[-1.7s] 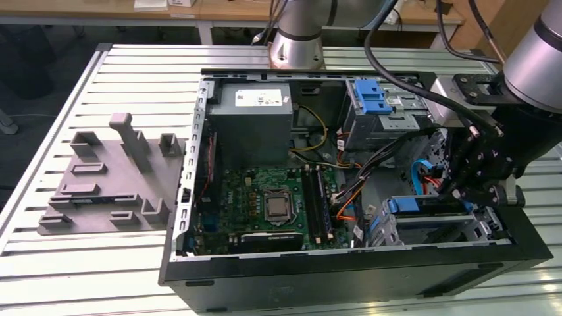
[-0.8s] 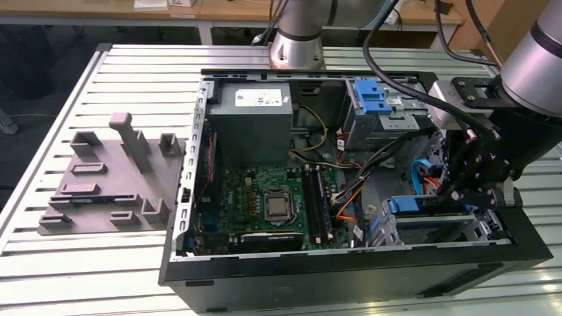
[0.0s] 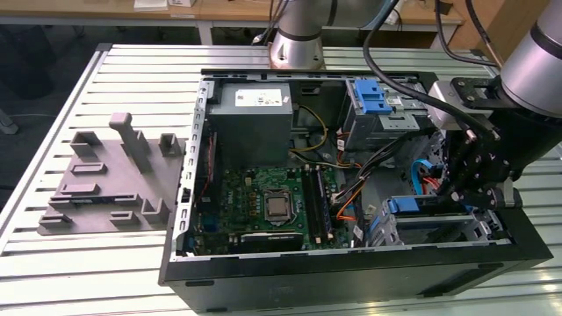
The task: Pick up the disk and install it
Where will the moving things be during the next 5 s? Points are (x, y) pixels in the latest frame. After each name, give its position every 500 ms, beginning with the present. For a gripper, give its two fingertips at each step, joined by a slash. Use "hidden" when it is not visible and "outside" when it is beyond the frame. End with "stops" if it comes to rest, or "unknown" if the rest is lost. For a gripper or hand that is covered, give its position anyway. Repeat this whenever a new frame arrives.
gripper: (444, 200)/(446, 204) (445, 195)/(449, 205) (448, 192)/(451, 201) (450, 196)/(450, 197) (450, 196)/(450, 197) (450, 196)/(450, 197) (450, 196)/(450, 197) (447, 196)/(447, 197) (449, 193)/(449, 194) (450, 191)/(450, 191) (443, 191)/(443, 191)

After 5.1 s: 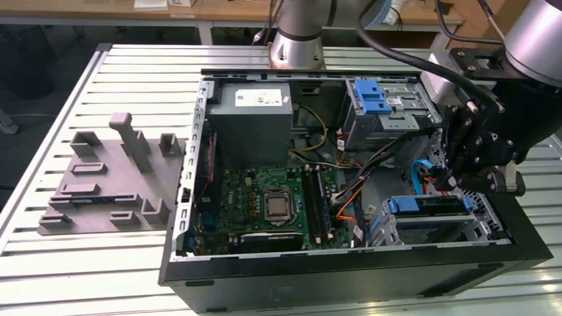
gripper: (442, 190)/(442, 190) (444, 185)/(445, 185) (446, 181)/(446, 181) (443, 176)/(443, 176) (438, 167)/(439, 167) (440, 162)/(440, 162) (439, 162)/(439, 163) (438, 164)/(438, 165) (435, 160)/(441, 173) (433, 163)/(439, 176) (432, 166)/(438, 179)

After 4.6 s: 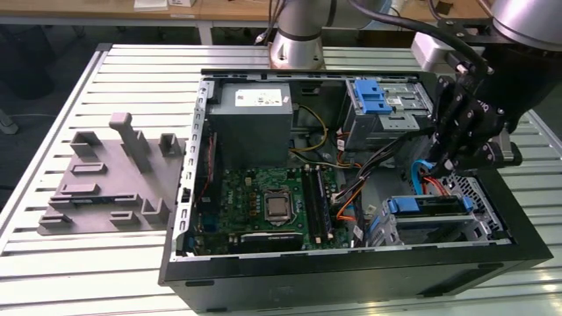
gripper: (433, 163)/(439, 176) (432, 166)/(437, 179) (433, 172)/(435, 176) (432, 172)/(434, 176) (433, 173)/(434, 177) (434, 173)/(436, 177) (435, 178)/(436, 182) (435, 180)/(437, 184) (435, 180)/(437, 184) (433, 183)/(435, 188) (433, 186)/(435, 190)

